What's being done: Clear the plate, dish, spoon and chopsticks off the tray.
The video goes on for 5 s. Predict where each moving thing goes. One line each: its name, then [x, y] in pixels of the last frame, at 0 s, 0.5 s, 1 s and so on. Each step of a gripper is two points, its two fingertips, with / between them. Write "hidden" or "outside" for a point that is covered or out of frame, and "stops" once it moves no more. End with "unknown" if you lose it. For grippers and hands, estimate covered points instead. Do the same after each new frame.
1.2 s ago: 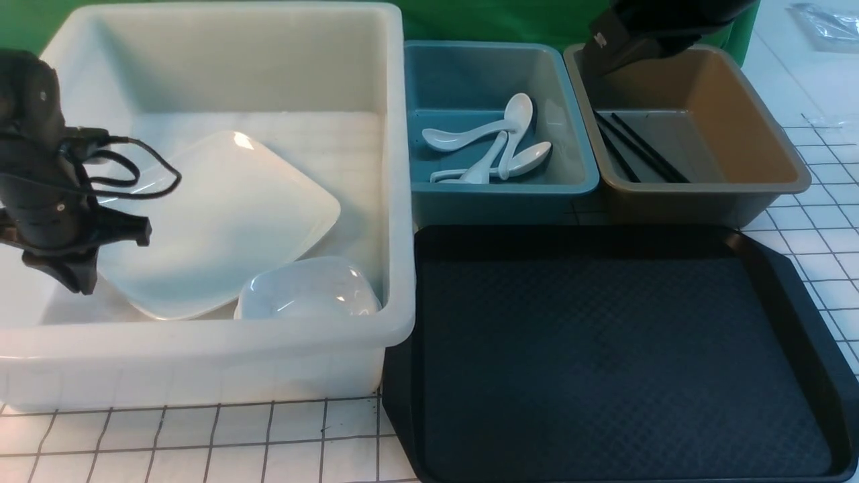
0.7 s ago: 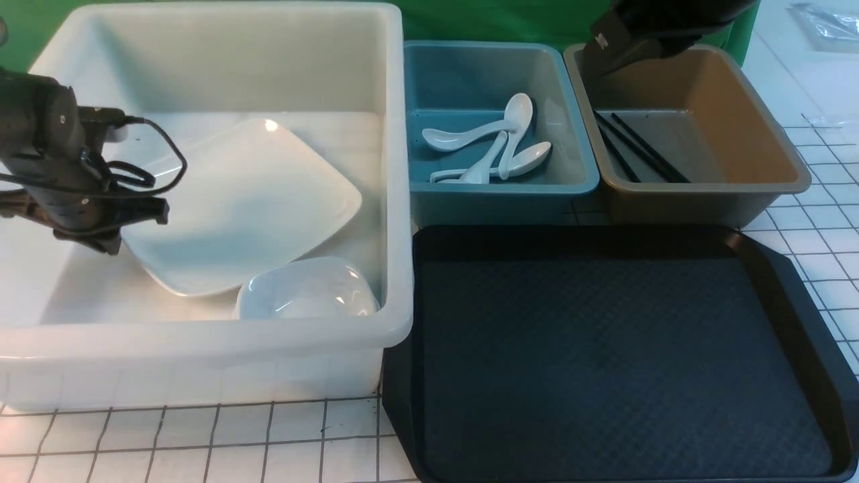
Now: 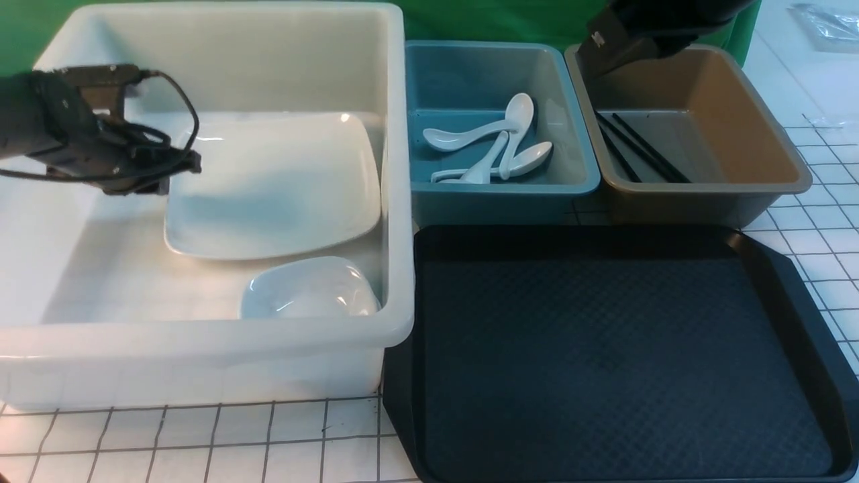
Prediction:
robot's left gripper: [173, 174]/[174, 174] outside outside outside outside outside outside outside [4, 436]/[5, 436] stops
robot's right gripper: [587, 63]/[591, 61] outside outside outside outside outside outside outside outside outside outside

